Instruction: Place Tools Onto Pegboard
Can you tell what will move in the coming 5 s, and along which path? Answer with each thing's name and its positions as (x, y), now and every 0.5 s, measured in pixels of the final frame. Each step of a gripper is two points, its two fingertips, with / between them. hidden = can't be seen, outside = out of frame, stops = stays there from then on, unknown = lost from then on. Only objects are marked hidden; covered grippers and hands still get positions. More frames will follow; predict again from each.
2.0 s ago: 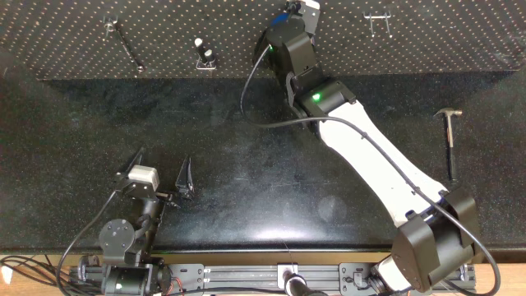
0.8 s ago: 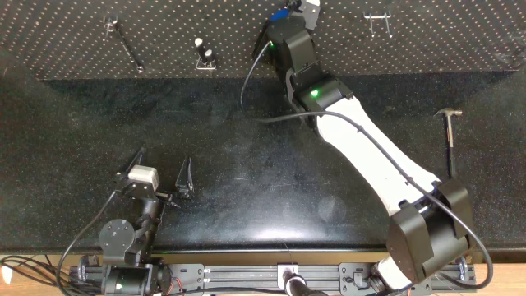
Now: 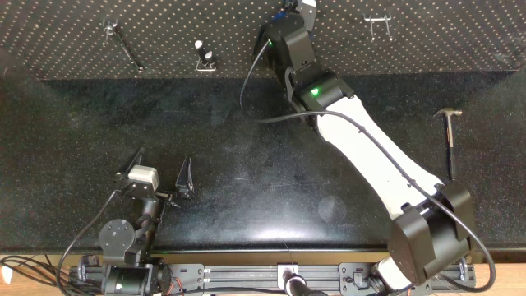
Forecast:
right gripper: (266, 25)/(307, 26) (269, 29)/(310, 30) (268, 22)/(309, 27) (264, 20)/(307, 23) (264, 24)/(307, 24) (266, 31)/(308, 30) (267, 22)/(309, 25) (267, 17)/(309, 22) (270, 21)/(310, 20) stops

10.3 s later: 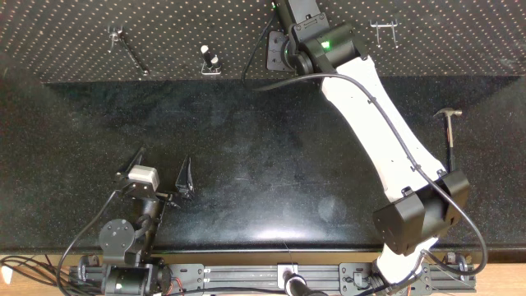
right gripper: (279, 27)/(320, 22) (281, 24)/(322, 22) (283, 21)/(324, 21) (284, 18)/(327, 21) (302, 29)/(347, 32) (335, 53)/(382, 55) (426, 131)/(467, 143) (447, 143)/(488, 151) (445, 139)/(485, 144) (441, 136)/(480, 139) (441, 138)/(470, 140)

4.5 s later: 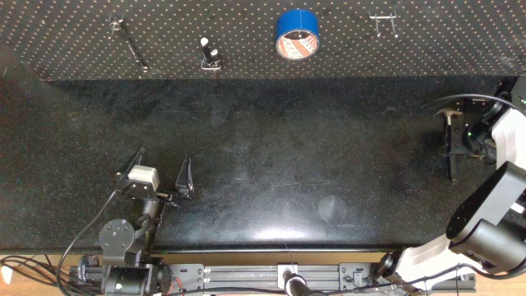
claw hammer: (450, 143) (450, 143) (451, 144) (438, 114) (413, 91) (387, 80) (382, 62) (386, 54) (385, 47) (380, 41) (380, 40)
right gripper: (441, 136)/(480, 139) (441, 138)/(470, 140) (446, 139)/(458, 140) (433, 120)/(443, 120) (409, 105)/(418, 104) (382, 94)/(391, 94) (377, 78)/(386, 77) (381, 69)/(390, 69) (379, 62)/(389, 61) (365, 66)/(401, 53) (381, 113)/(428, 108)

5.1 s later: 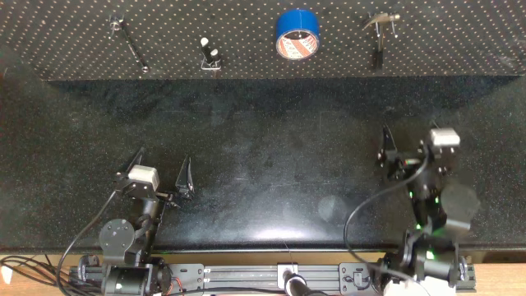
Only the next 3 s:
right gripper: (385, 125)/(434, 123) (382, 150)/(428, 150) (352, 162)/(395, 147) (353, 158)/(398, 146) (356, 156)/(402, 145) (359, 154)/(406, 144) (361, 152)/(409, 143)

